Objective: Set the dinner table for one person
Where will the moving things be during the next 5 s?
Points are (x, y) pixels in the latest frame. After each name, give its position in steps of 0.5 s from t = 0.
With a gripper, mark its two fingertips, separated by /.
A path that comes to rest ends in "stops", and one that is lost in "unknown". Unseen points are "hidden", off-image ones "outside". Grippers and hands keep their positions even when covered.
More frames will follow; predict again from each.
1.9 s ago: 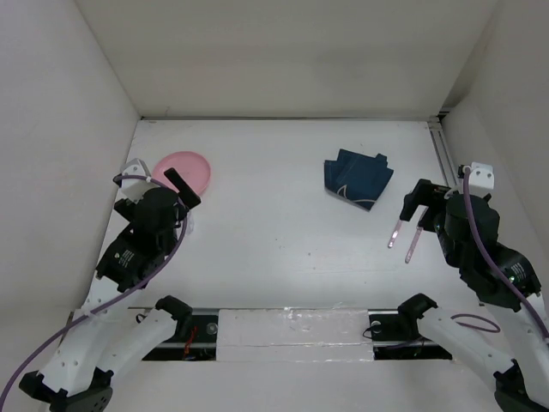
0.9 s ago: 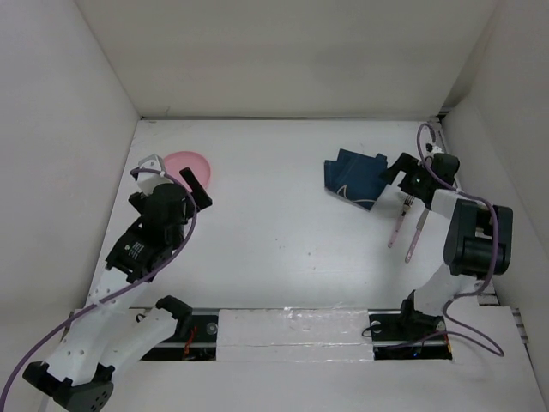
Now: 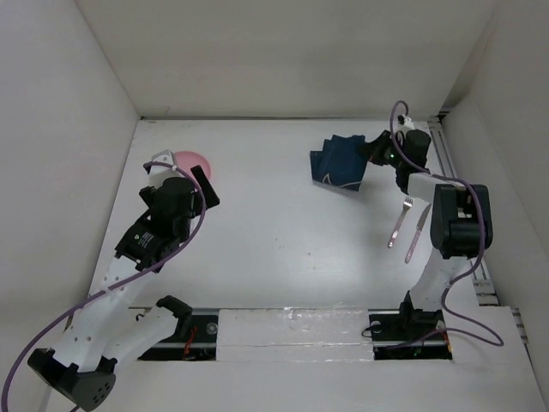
dark blue placemat: (341, 162) (309, 174) (309, 177) (310, 178) (317, 178) (326, 181) (333, 181) stops
robot's right gripper: (357, 147)/(357, 147) (294, 174)/(308, 162) (269, 170)/(294, 162) (270, 194)/(297, 189) (292, 202)/(314, 198) (340, 214)/(365, 218) (362, 196)/(387, 209) (332, 190)/(356, 193) (318, 201)/(336, 200) (324, 198)/(331, 197) (325, 196)/(325, 196)

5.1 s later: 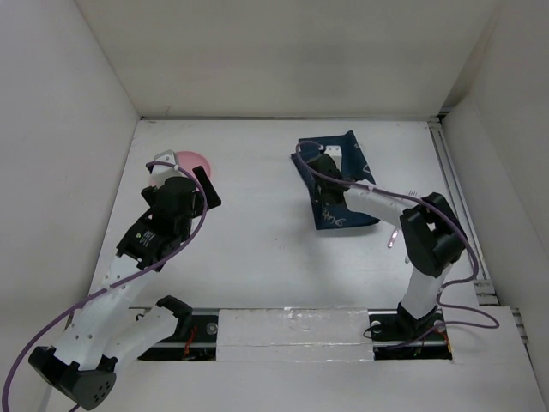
dark blue placemat: (335, 181) (316, 186) (312, 187) (324, 188) (328, 189) (329, 187) (320, 184) (308, 186) (305, 187) (300, 184) (294, 180)
robot's left gripper: (177, 200)/(211, 187) (180, 200)/(213, 188) (249, 201)/(274, 193) (281, 214)/(305, 207) (276, 213)/(294, 209) (286, 210)/(287, 210) (249, 196)/(250, 195) (227, 208)/(249, 194) (240, 191)/(267, 179) (241, 208)/(267, 198) (232, 202)/(257, 191)
robot's right gripper: (324, 192)/(324, 192) (287, 193)/(287, 193) (339, 176)/(339, 176) (372, 179)/(372, 179) (382, 178)/(382, 178) (384, 179)/(384, 179) (395, 188)/(395, 188) (371, 168)/(394, 182) (334, 186)/(360, 194) (330, 194)/(353, 199) (320, 192)/(343, 196)

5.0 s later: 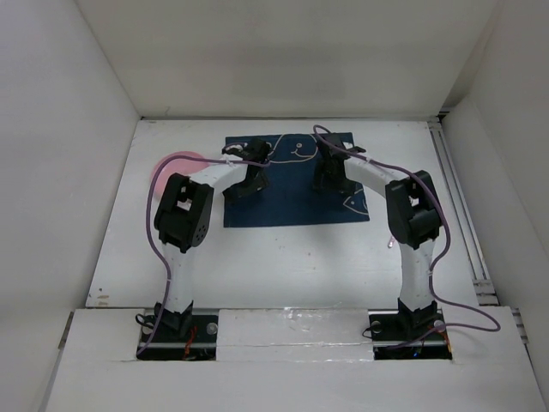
pink plate: (181, 176) (181, 176) (181, 176) (181, 176) (181, 176) (180, 172) (180, 159) (190, 103) (285, 151) (296, 166) (297, 173)
robot's left gripper: (232, 202)/(257, 191) (232, 202)/(257, 191) (235, 192)/(260, 181) (177, 147)/(199, 126) (137, 202)/(155, 179) (150, 206)/(165, 187) (161, 176)/(162, 176) (171, 125)/(172, 124) (261, 158)/(261, 158) (269, 175)/(270, 174) (272, 182)/(274, 181)
robot's right gripper: (320, 192)/(343, 196) (320, 192)/(344, 197) (320, 185)/(344, 190) (315, 163)/(341, 168) (305, 177)/(329, 179) (297, 183)/(320, 184) (299, 184)/(323, 185) (320, 182)/(344, 184) (351, 173)/(377, 178) (352, 178)/(377, 183) (352, 180)/(377, 185)

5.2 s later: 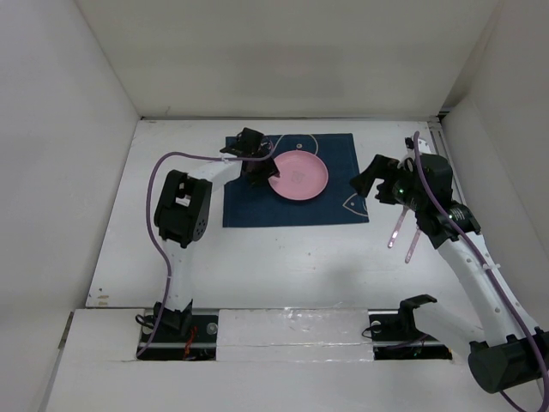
clear drinking glass: hidden (178, 219) (178, 219) (178, 219) (190, 213) (218, 197) (226, 190) (224, 194) (254, 167) (310, 129) (337, 124)
robot's left gripper: (265, 183)/(278, 176) (239, 150)/(265, 135) (161, 205)/(183, 178) (162, 238)/(178, 215) (172, 227)/(173, 226) (208, 205)/(209, 205) (212, 193)/(212, 192) (211, 196)/(218, 192) (177, 189)/(204, 170) (174, 202)/(202, 185) (177, 200)/(205, 184)
robot's right gripper: (351, 180)/(376, 185) (341, 185)/(366, 187) (312, 193)/(338, 192) (300, 197)/(325, 194) (290, 197)/(315, 193) (241, 189)/(267, 182) (227, 185)/(243, 180) (237, 186)/(238, 186) (253, 171)/(254, 171) (331, 117)/(331, 118) (356, 126)/(357, 126)

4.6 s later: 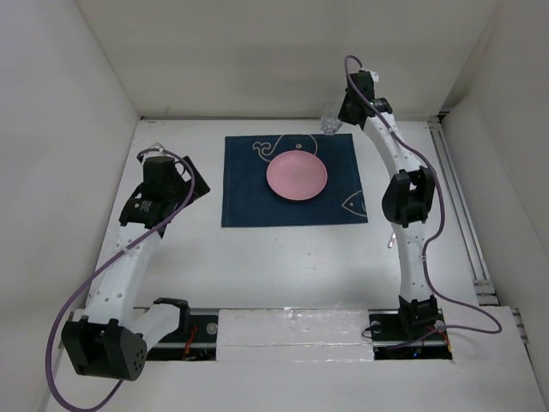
clear drinking glass: (332, 118) (340, 127) (339, 137) stops
pink-handled knife: hidden hidden (419, 233) (419, 233) (419, 233) (419, 233) (420, 233) (421, 234) (413, 218) (369, 184) (352, 186)
robot's left gripper: (176, 201)/(204, 185) (178, 200)/(206, 184) (178, 200)/(206, 184) (170, 203)/(198, 186) (167, 208)/(195, 190) (167, 205)/(195, 187) (166, 204)/(195, 186) (164, 204)/(193, 186) (162, 203)/(192, 185) (167, 203)/(196, 186) (171, 203)/(200, 187)
robot's right gripper: (345, 117)/(346, 118) (354, 127)/(355, 127) (345, 132)/(356, 135) (362, 104)/(389, 113) (416, 188)/(436, 211) (419, 223)/(434, 247) (403, 234)/(419, 254) (408, 242)/(417, 251) (412, 235)/(413, 236) (367, 187)/(368, 188) (352, 204)/(353, 204)

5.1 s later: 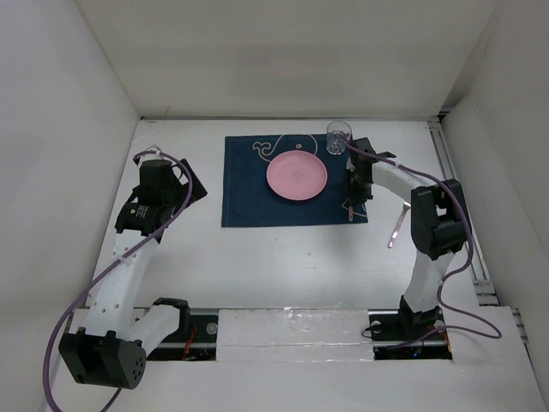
pink-handled fork: (401, 219) (401, 219) (401, 219) (401, 219) (401, 219) (401, 219) (401, 219) (365, 213) (271, 198) (236, 192) (237, 187)
robot's right gripper: (351, 205)/(352, 205) (345, 196)/(346, 196) (347, 197)/(348, 197) (348, 198)/(350, 199) (343, 198)/(354, 199) (383, 191)/(400, 200) (395, 217)/(409, 228) (395, 215)/(396, 216) (265, 179)/(266, 179) (236, 195)/(238, 195) (238, 186)/(240, 186)

